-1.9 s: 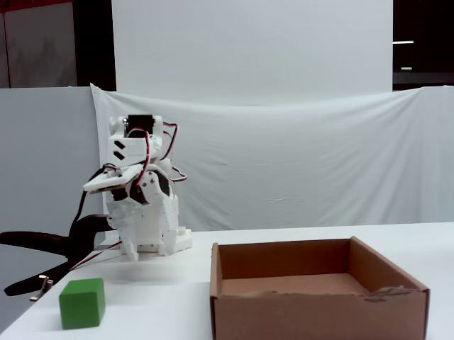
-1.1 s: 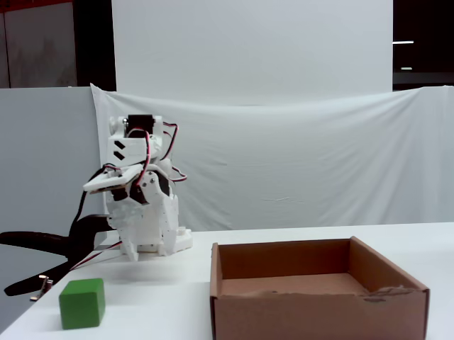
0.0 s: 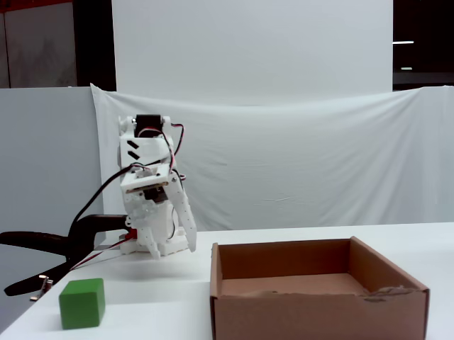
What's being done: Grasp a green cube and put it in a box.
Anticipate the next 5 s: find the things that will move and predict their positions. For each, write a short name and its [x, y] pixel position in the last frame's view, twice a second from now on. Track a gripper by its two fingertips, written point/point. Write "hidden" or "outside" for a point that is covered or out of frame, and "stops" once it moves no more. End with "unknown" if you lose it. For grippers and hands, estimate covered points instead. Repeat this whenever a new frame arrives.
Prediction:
green cube: [82, 303] [82, 303] [82, 303] [82, 303] [82, 303] [82, 303] [82, 303] [82, 303] [81, 299] [86, 281] [131, 248]
white robot gripper: [157, 258]/[193, 251] [126, 251]/[175, 244] [94, 245]/[156, 237] [66, 268]/[135, 257] [48, 291]/[121, 278] [52, 305]/[122, 293] [58, 311]/[120, 301] [59, 312]/[108, 306] [59, 307]/[106, 302] [63, 289]/[112, 284] [109, 256]/[158, 251]

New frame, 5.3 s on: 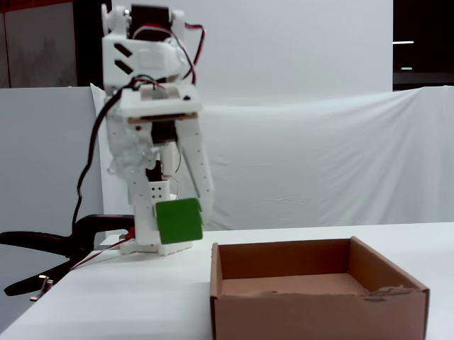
green cube: [179, 221] [251, 192] [264, 229] [264, 257] [266, 280] stops
white robot gripper: [158, 229]/[207, 223] [233, 208]/[275, 194] [247, 241]/[286, 228] [246, 266]/[285, 257] [249, 290]/[287, 280] [241, 265]/[282, 254] [232, 241]/[277, 229] [210, 215]/[257, 202] [169, 191]/[219, 179] [143, 237]/[190, 229] [125, 259]/[167, 254]

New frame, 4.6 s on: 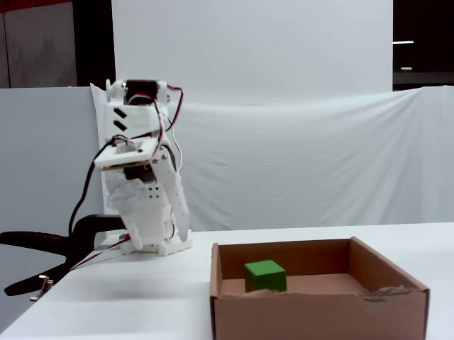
white robot gripper: [139, 249]/[184, 241] [121, 261]/[162, 258] [124, 261]/[162, 258] [128, 261]/[165, 256] stops

